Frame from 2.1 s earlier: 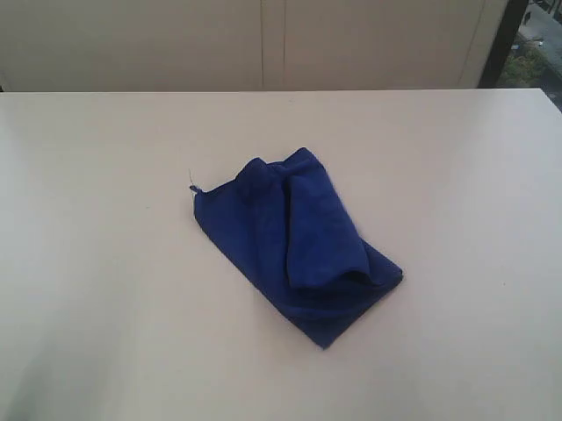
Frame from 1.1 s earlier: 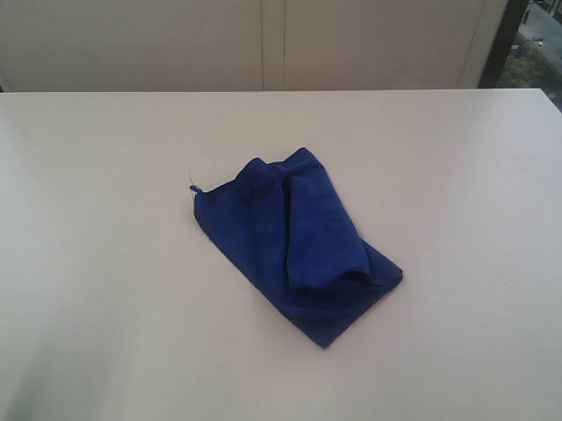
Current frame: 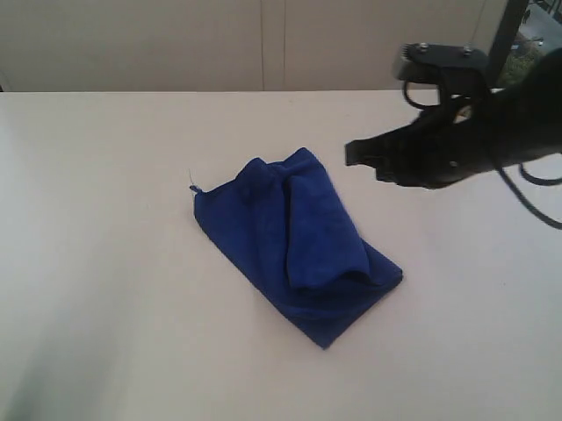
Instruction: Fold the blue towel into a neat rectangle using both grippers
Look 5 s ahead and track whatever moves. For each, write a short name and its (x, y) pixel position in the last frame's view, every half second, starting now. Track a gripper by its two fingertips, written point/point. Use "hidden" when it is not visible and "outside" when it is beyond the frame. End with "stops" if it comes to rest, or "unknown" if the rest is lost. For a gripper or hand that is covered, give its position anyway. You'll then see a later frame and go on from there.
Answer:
robot's right gripper: (378, 176)/(378, 176) (251, 167)/(252, 167) (241, 165)/(241, 165) (233, 175)/(266, 172) (252, 183)/(260, 182) (275, 147)/(277, 147) (342, 163)/(343, 163) (340, 168)/(341, 167) (322, 169)/(323, 169) (310, 157)/(311, 157) (302, 152)/(303, 152)

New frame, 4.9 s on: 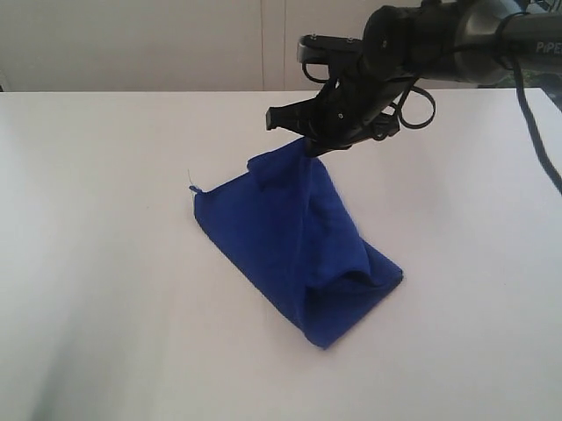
blue towel: (297, 239) (297, 239) (297, 239) (297, 239) (297, 239) (297, 239) (273, 210) (278, 206) (269, 235) (278, 300) (268, 303)
robot's left gripper: outside (12, 237)/(15, 236) (148, 202)/(151, 202) (184, 208)/(210, 199) (193, 209)/(207, 205) (200, 204)/(204, 203) (127, 143)/(130, 143) (20, 95)/(24, 96) outside (14, 148)/(18, 148) (75, 180)/(79, 180)
robot's right gripper: (304, 152)/(306, 152) (300, 151)/(301, 151) (301, 155)/(302, 155) (301, 155)/(302, 155) (301, 155)/(302, 155) (301, 152)/(303, 152) (382, 115)/(383, 114) (502, 43)/(504, 42) outside (529, 101)/(532, 101) (448, 145)/(450, 145)

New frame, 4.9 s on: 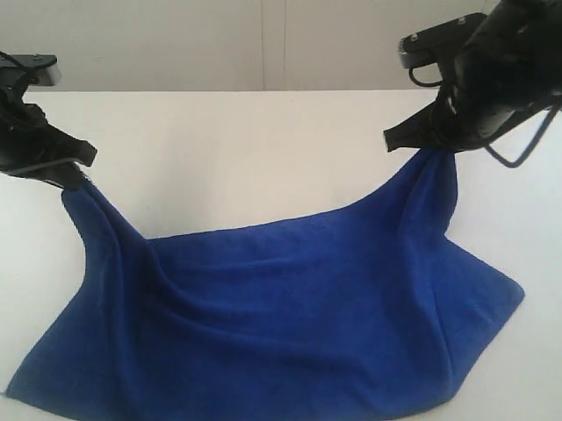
blue towel: (268, 309) (270, 282) (270, 266) (273, 254) stops
robot's left gripper: (71, 183)/(75, 184) (77, 168)/(81, 168) (68, 179)/(72, 179) (70, 170)/(73, 170) (70, 167)/(73, 168) (46, 148)/(88, 156) (65, 219)/(68, 220) (64, 226)/(67, 227) (64, 226)/(67, 227) (62, 229)/(64, 229) (45, 296)/(48, 296)
robot's right gripper: (447, 143)/(448, 143) (483, 136)/(485, 136) (479, 142)/(481, 141) (489, 163)/(490, 163) (470, 156)/(471, 156) (486, 147)/(521, 148) (505, 231)/(506, 231) (495, 262)/(495, 262) (515, 271)/(515, 271) (513, 239)/(513, 239) (513, 230)/(513, 230)

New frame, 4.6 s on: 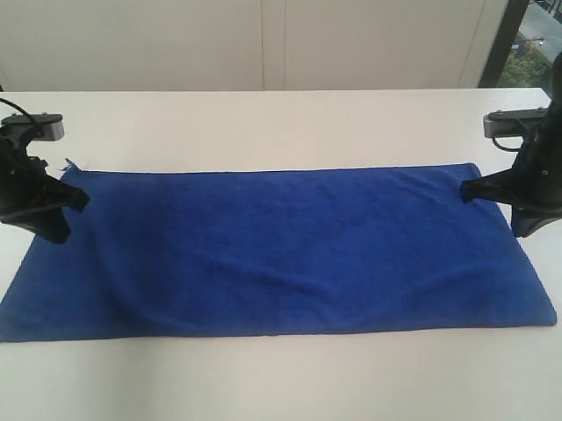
robot's left gripper: (60, 241)/(63, 241) (41, 300)/(44, 301) (31, 304)/(34, 305) (30, 279)/(32, 280) (30, 229)/(34, 229) (31, 229)/(34, 229) (32, 228)/(35, 229) (10, 209)/(14, 209) outside outside outside
robot's right gripper: (513, 232)/(514, 232) (513, 230)/(513, 230) (513, 230)/(513, 230) (514, 232)/(514, 232) (509, 304)/(509, 304) (520, 337)/(520, 337) (520, 315)/(520, 315) (494, 257)/(494, 257) (489, 248)/(489, 248) (489, 249)/(489, 249) (505, 215)/(505, 215)

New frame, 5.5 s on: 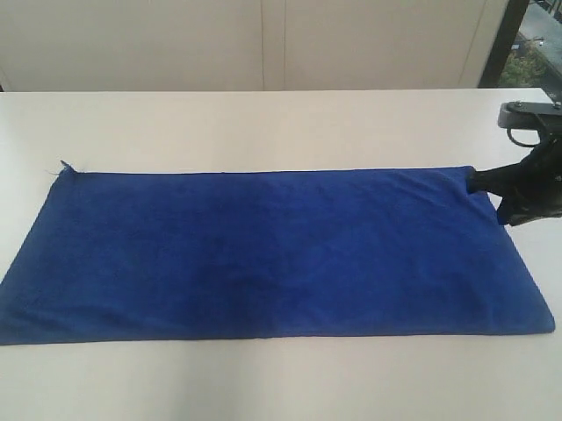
blue towel: (271, 257) (271, 257) (271, 256) (296, 257) (325, 256) (306, 257) (244, 260) (233, 261) stops
robot's right gripper: (496, 219)/(503, 220) (483, 240)/(513, 239) (489, 243)/(502, 242) (522, 238)/(523, 238) outside (471, 150)/(472, 150) (158, 172)/(160, 171) (130, 229)/(149, 218) (200, 187)/(214, 179) (312, 167)/(312, 167) (337, 194)/(337, 194)

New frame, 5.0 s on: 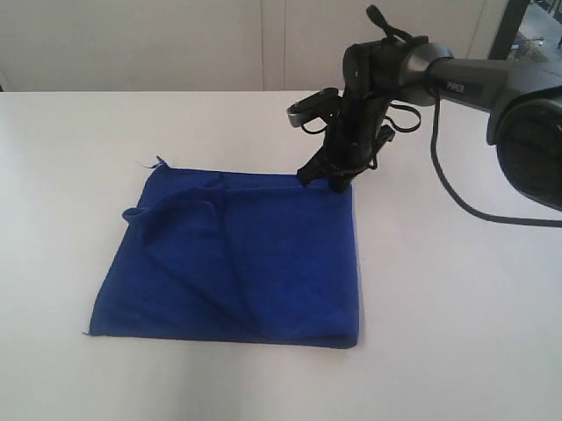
blue towel: (237, 261) (268, 258) (284, 273) (294, 282) (294, 282) (297, 280) (339, 260) (359, 251) (359, 251) (356, 252) (313, 254)
robot's right gripper: (337, 194)/(337, 194) (384, 217)/(384, 217) (418, 263)/(418, 263) (431, 245)/(431, 245) (320, 179)/(320, 179) (315, 190)/(316, 190) (400, 186)/(400, 186) (386, 143)/(387, 143) (275, 208)/(275, 207) (270, 243)/(270, 243) (230, 244)/(230, 244)

